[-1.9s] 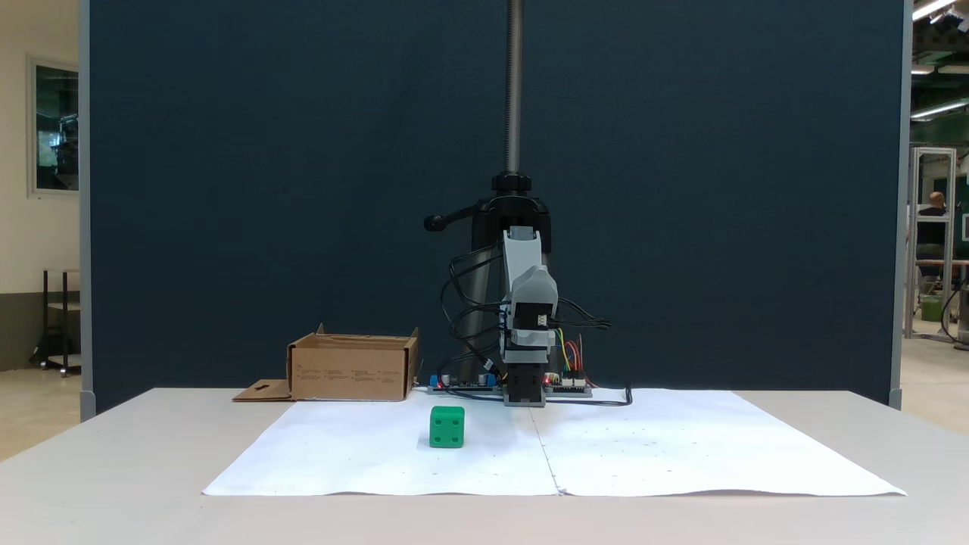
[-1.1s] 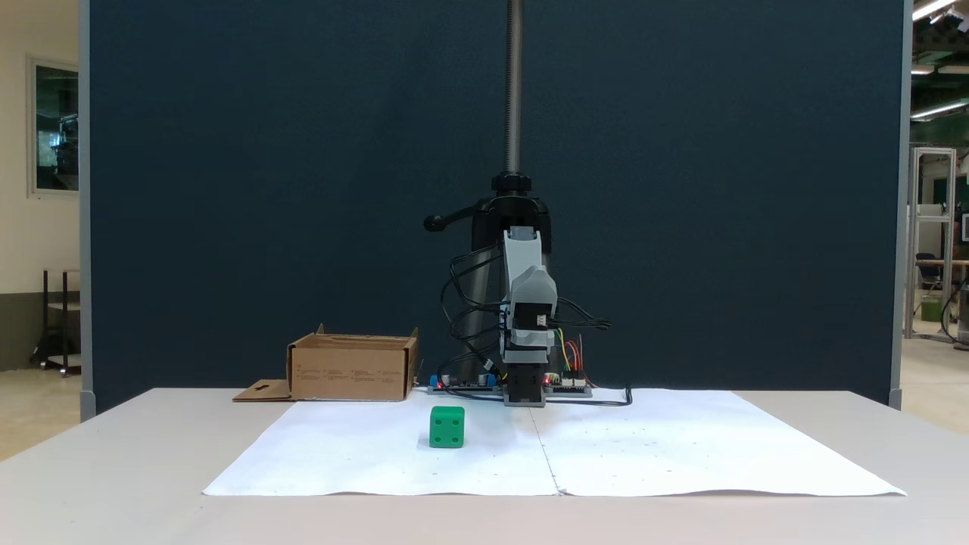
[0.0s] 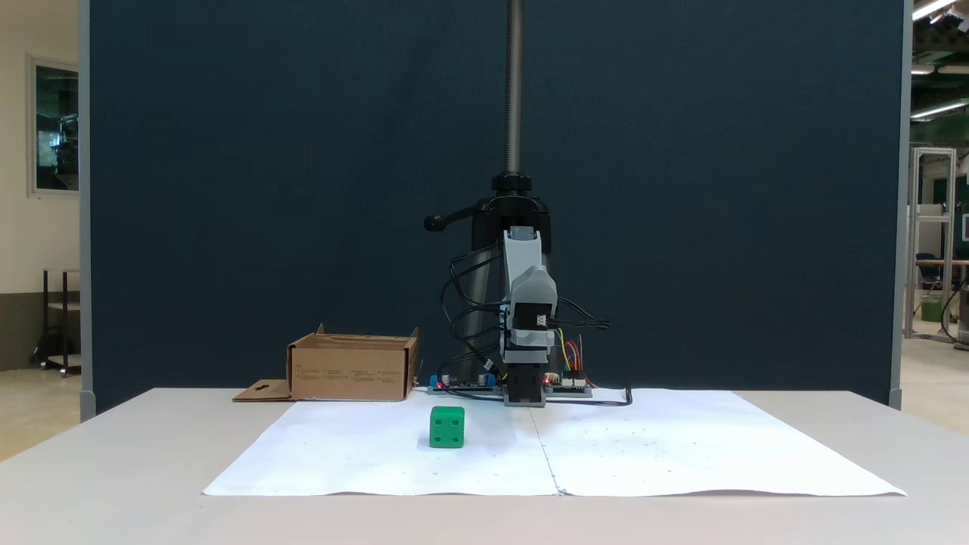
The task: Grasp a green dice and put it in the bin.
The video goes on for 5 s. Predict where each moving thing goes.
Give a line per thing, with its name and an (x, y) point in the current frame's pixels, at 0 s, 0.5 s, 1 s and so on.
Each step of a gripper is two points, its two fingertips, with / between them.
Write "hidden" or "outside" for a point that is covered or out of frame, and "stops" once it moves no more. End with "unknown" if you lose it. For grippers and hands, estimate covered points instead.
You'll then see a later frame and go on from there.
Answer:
gripper: (542, 253)/(545, 301) (541, 251)/(544, 295) (532, 243)/(534, 291) (487, 279)/(495, 314) (453, 355)/(472, 363) (393, 371)/(419, 376) (406, 390)/(422, 384) (417, 395)/(429, 389) (431, 404)/(440, 395) (425, 420)/(441, 409) (425, 435)/(443, 422)

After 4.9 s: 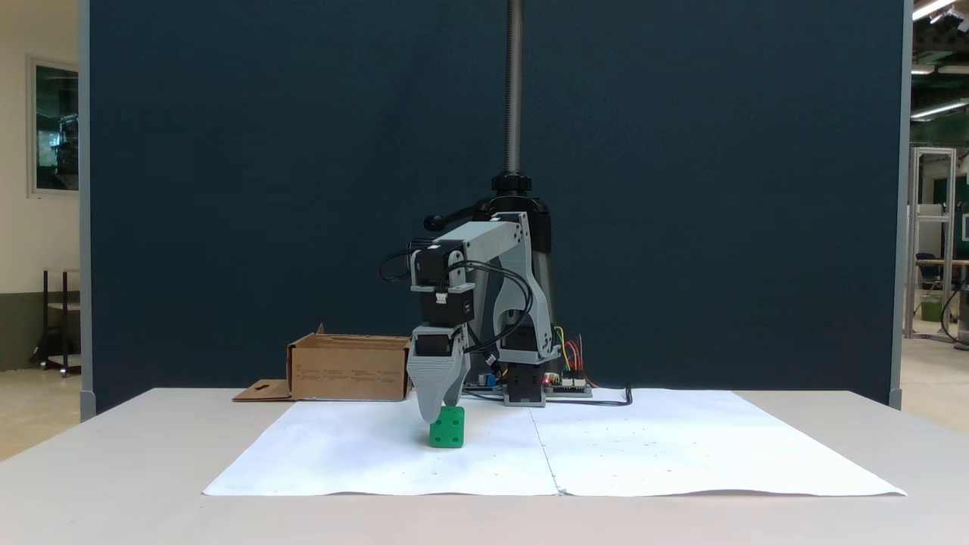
green dice: (447, 427) (447, 427) (447, 427) (447, 427) (447, 427) (447, 427) (448, 427) (448, 427) (448, 427) (448, 427) (427, 409)
gripper: (424, 431)/(442, 418) (425, 443)/(442, 429) (434, 450)/(445, 433) (430, 456)/(441, 441) (432, 457)/(441, 442) (438, 456)/(445, 445) (438, 456)/(443, 447) (432, 456)/(438, 447) stops

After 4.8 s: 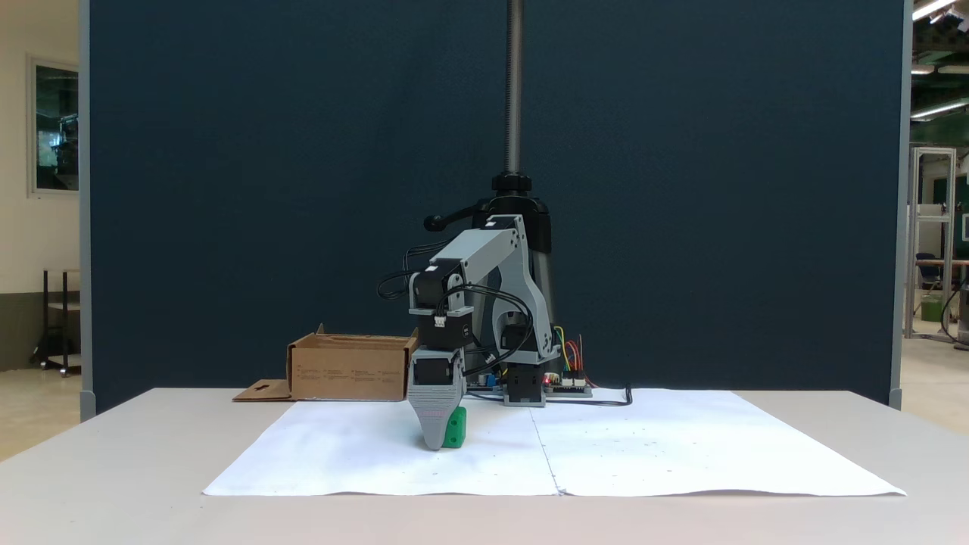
green dice: (447, 427) (398, 381) (349, 336) (345, 316) (351, 306) hidden hidden hidden hidden hidden hidden
gripper: (428, 456)/(438, 447) (412, 444)/(421, 442) (304, 317)/(320, 332) (297, 273)/(311, 288) (322, 298)/(338, 310) (310, 317)/(345, 335) (279, 218)/(302, 259) (409, 204)/(423, 255) (538, 329)/(537, 367) (543, 361)/(541, 401) (530, 314)/(531, 362)

